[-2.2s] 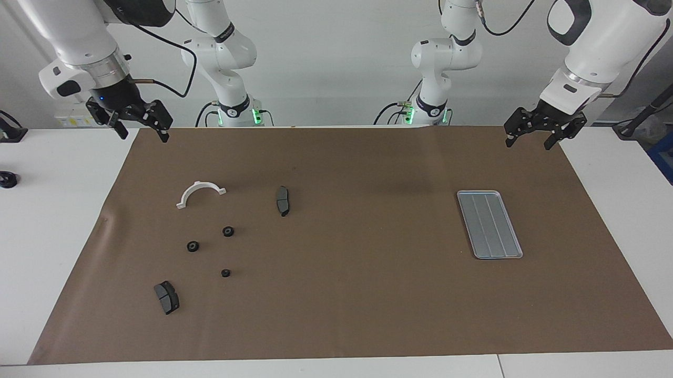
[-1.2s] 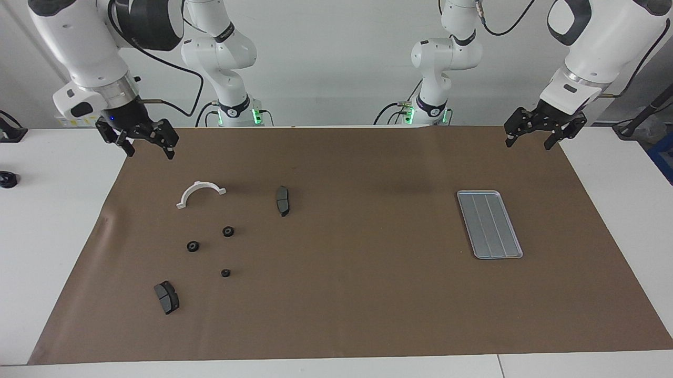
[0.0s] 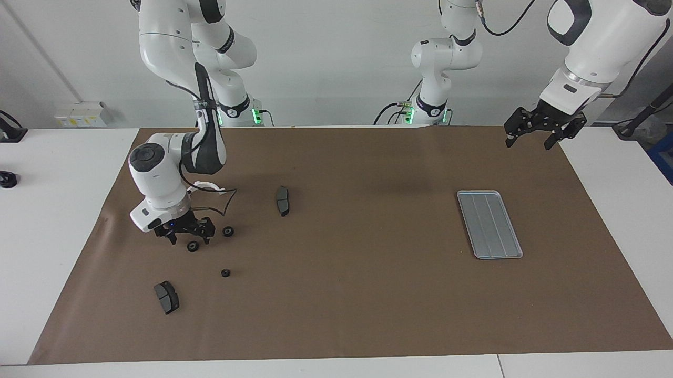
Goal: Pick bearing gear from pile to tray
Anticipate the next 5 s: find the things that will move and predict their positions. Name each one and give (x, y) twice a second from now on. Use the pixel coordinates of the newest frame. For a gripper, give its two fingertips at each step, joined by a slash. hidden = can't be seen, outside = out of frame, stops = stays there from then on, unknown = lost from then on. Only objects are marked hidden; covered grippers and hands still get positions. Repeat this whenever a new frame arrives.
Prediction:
black bearing gear: (192, 247) (192, 247) (192, 247) (196, 246) (234, 242) (303, 235) (350, 244) stops
robot's left gripper: (511, 144)/(547, 146) (511, 144)/(547, 146) (511, 144)/(547, 146) (511, 144)/(547, 146) (511, 144)/(547, 146) (511, 144)/(547, 146) (511, 144)/(547, 146) (511, 144)/(547, 146) (502, 147)/(539, 150) (443, 173)/(480, 180) (386, 204)/(419, 209)
robot's right gripper: (175, 242)/(206, 242) (179, 246)/(203, 245) (183, 247)/(199, 246) (186, 248)/(197, 247) (220, 240)/(232, 241) (299, 233)/(311, 234) (346, 244)/(357, 245) (333, 245)/(358, 248) (259, 240)/(291, 246) (196, 235)/(229, 229) (210, 235)/(239, 227)

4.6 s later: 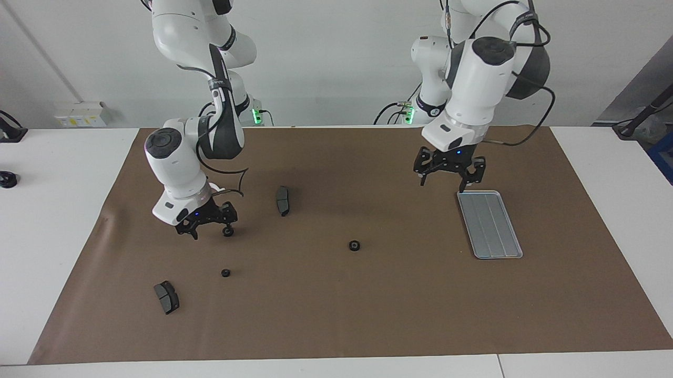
black bearing gear: (354, 246) (354, 246) (354, 246) (354, 246) (354, 246) (359, 244) (386, 235) (447, 218) (482, 209) (489, 209) (488, 208)
black bearing gear: (228, 231) (228, 231) (228, 231) (228, 232) (227, 232) (227, 230) (245, 228) (289, 231) (329, 247) (350, 255) (348, 255)
robot's left gripper: (424, 184)/(460, 190) (373, 217)/(406, 221) (346, 241)/(377, 243) (340, 243)/(368, 245) (343, 247)/(367, 249) (351, 249)/(362, 249) (375, 240)/(386, 239) (448, 217)/(460, 217) (483, 216)/(495, 216) (487, 211)/(497, 211) (484, 208)/(499, 208)
robot's right gripper: (198, 237)/(229, 229) (211, 233)/(240, 225) (219, 230)/(236, 226) (223, 230)/(232, 228) (222, 230)/(232, 229) (223, 227)/(232, 226) (237, 222)/(247, 222) (286, 224)/(296, 226) (333, 243)/(342, 244) (342, 248)/(361, 250) (290, 250)/(320, 255)

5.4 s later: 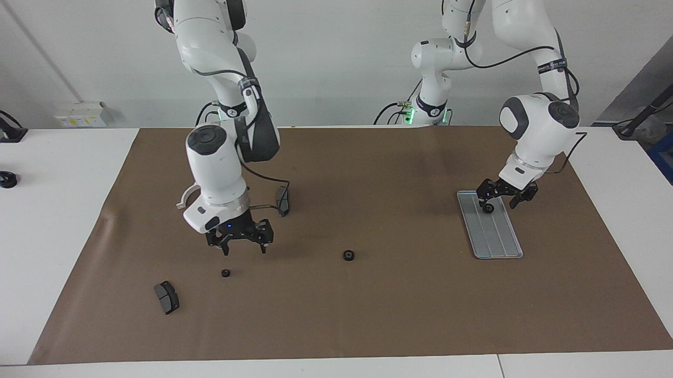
black bearing gear: (348, 255) (348, 255) (348, 255) (348, 255) (348, 255) (348, 255) (359, 253) (392, 246) (452, 231) (494, 232) (503, 238)
small black bearing gear: (226, 273) (226, 273) (226, 273) (226, 273) (226, 272) (224, 261) (230, 245) (261, 239) (323, 241) (347, 257) (348, 262)
robot's left gripper: (483, 205)/(512, 206) (442, 213)/(474, 217) (381, 236)/(412, 238) (355, 250)/(386, 251) (338, 253)/(367, 253) (336, 255)/(358, 256) (348, 256)/(359, 257) (383, 247)/(394, 247) (449, 231)/(460, 229) (494, 234)/(506, 233) (502, 242)/(512, 241)
robot's right gripper: (225, 253)/(259, 251) (205, 270)/(238, 262) (214, 274)/(234, 269) (218, 273)/(232, 270) (223, 273)/(231, 271) (220, 259)/(228, 259) (224, 240)/(232, 240) (258, 236)/(266, 236) (320, 238)/(328, 238) (346, 256)/(353, 257) (337, 254)/(360, 256)

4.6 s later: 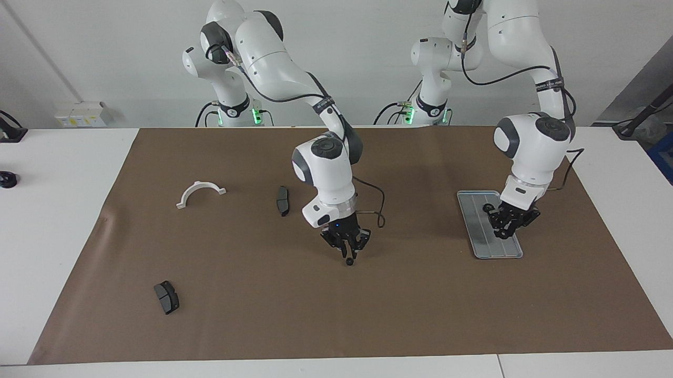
robot's left gripper: (499, 235)/(510, 234) (501, 243)/(512, 242) (496, 244)/(519, 243) (458, 236)/(490, 237) (390, 239)/(422, 238) (362, 252)/(394, 250) (355, 254)/(387, 252) (340, 260)/(369, 258) (331, 259)/(356, 257) (335, 262)/(352, 262) (347, 265)/(354, 265)
robot's right gripper: (345, 256)/(354, 257) (329, 253)/(357, 257) (241, 242)/(275, 247) (172, 224)/(207, 227) (135, 167)/(171, 169) (132, 140)/(169, 143) stops

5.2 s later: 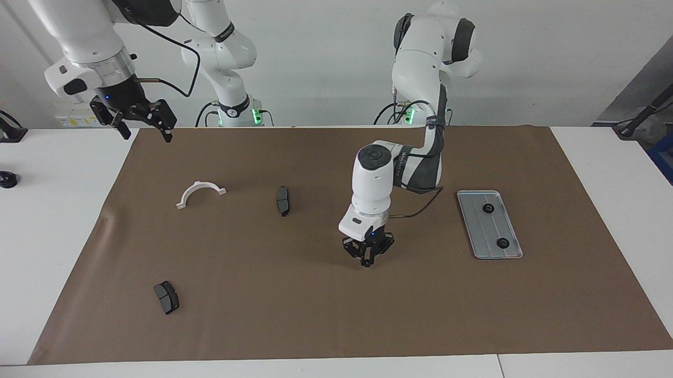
small black bearing gear: (366, 262) (413, 242) (470, 224) (486, 223) stops
robot's left gripper: (362, 263)/(370, 262) (408, 243)/(415, 242) (470, 223)/(478, 222) (487, 223)/(493, 223) (484, 224)/(490, 223) (476, 227)/(496, 224) (483, 208)/(514, 208) (508, 179)/(543, 181) (525, 167)/(561, 170) (515, 155)/(550, 158) (514, 142)/(552, 146)

